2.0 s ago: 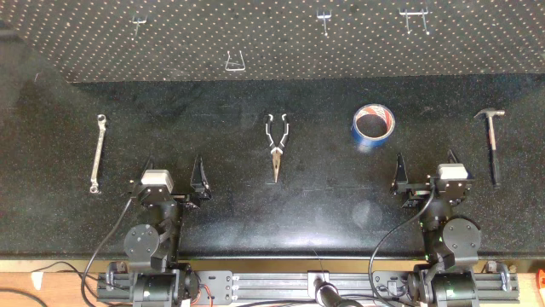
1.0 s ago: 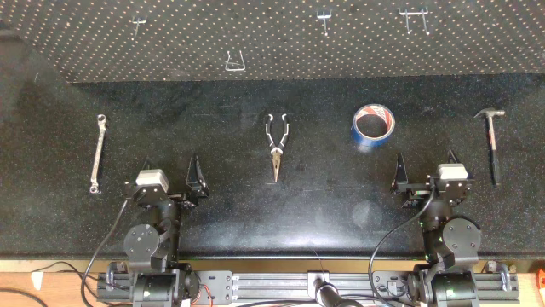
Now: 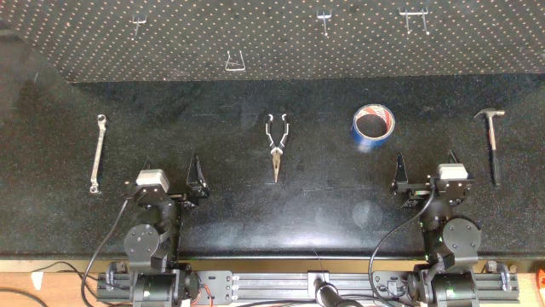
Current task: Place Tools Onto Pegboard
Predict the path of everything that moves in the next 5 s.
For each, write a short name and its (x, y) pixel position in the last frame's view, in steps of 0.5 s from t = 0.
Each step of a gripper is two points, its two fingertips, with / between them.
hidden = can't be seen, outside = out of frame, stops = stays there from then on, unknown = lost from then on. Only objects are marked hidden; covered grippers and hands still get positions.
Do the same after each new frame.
silver ring wrench: (98, 154) (98, 154) (98, 154) (107, 136) (134, 91) (138, 74) (132, 72) (143, 62) (153, 49) stops
left gripper: (147, 157)/(196, 153) (113, 160)/(158, 156) (75, 161)/(103, 156) (100, 139)/(111, 137) (128, 97)/(138, 95) (135, 81)/(144, 79) (129, 81)/(139, 79) (124, 83)/(147, 80) (165, 105)/(205, 103) (251, 127)/(287, 128) (260, 131)/(297, 131)

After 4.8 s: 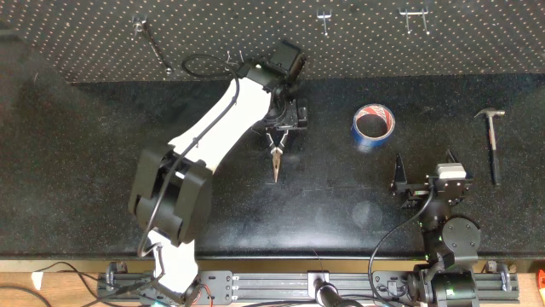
black and white needle-nose pliers: (277, 146) (277, 146) (277, 146) (277, 146) (277, 146) (277, 146) (273, 129) (220, 49) (230, 44) (231, 53) (232, 61)
left gripper: (260, 130)/(297, 130) (260, 134)/(295, 133) (260, 134)/(295, 133) (260, 135)/(295, 134) (266, 135)/(288, 134) (267, 135)/(287, 134) (263, 119)/(283, 119) (209, 45)/(228, 47) (220, 38)/(239, 39) (210, 44)/(238, 47) (197, 61)/(233, 64)

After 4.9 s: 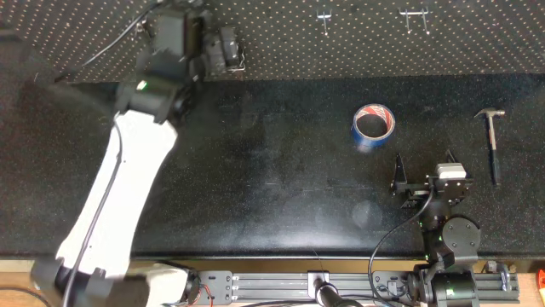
blue tape roll: (373, 125) (373, 125) (373, 125) (373, 125) (373, 125) hidden hidden hidden (323, 28) stops
left gripper: (202, 49)/(237, 53) (176, 109)/(217, 109) (155, 157)/(202, 153) stops
right gripper: (398, 153)/(448, 149) (398, 153)/(448, 149) (398, 153)/(448, 149) (396, 153)/(446, 150) (387, 154)/(435, 152) (369, 142)/(411, 139) (350, 130)/(387, 126) (329, 95)/(368, 90) (309, 59)/(348, 54) (326, 79)/(366, 72) (402, 128)/(439, 123)

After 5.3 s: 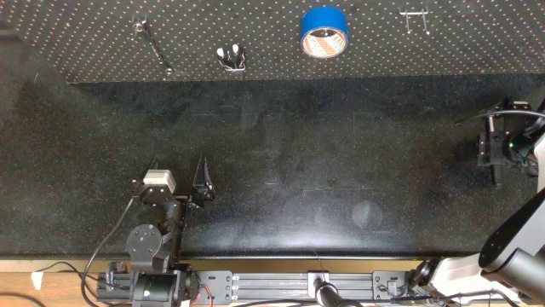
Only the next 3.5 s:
claw hammer with black grip: (492, 144) (492, 144) (491, 138) (462, 91) (418, 37) (412, 37) stops
right gripper: (478, 150)/(510, 152) (481, 162)/(510, 162) (489, 155)/(499, 155) (460, 115)/(470, 114) (413, 73)/(431, 69) (397, 99)/(436, 89) (380, 162)/(428, 146) (381, 159)/(430, 145)

